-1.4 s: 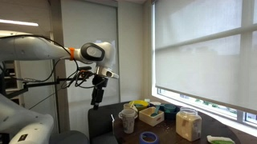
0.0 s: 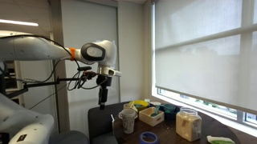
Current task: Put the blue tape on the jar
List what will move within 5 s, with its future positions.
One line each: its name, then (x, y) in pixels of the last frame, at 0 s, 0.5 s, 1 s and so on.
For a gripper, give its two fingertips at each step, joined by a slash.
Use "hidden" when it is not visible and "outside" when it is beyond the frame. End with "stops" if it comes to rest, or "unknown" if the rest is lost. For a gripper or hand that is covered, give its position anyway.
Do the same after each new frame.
blue tape roll: (149, 139) (149, 139) (149, 139) (149, 139) (149, 139) (149, 139) (149, 139) (150, 139) (150, 133) (163, 112) (175, 98)
gripper: (102, 110)/(100, 105) (124, 112)/(124, 105) (127, 116)/(128, 108) (141, 121)/(141, 111) (150, 135)/(147, 124) (153, 139)/(150, 127) (149, 136)/(148, 130) (149, 136)/(148, 134) (149, 129)/(148, 127) (160, 116)/(159, 114) (171, 90)/(170, 89)

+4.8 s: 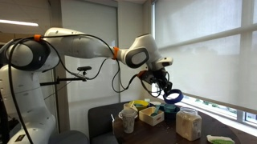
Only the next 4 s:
blue tape roll: (173, 96) (178, 99) (182, 102) (184, 103) (186, 105) (187, 105) (187, 106) stops
gripper: (169, 96)/(167, 95) (173, 90)/(172, 89) (178, 100)/(176, 99) (181, 102)/(179, 101) (181, 103)/(179, 103) (183, 103)/(181, 102) (183, 104)/(181, 103) (184, 105)/(182, 104) (187, 103)/(180, 99)

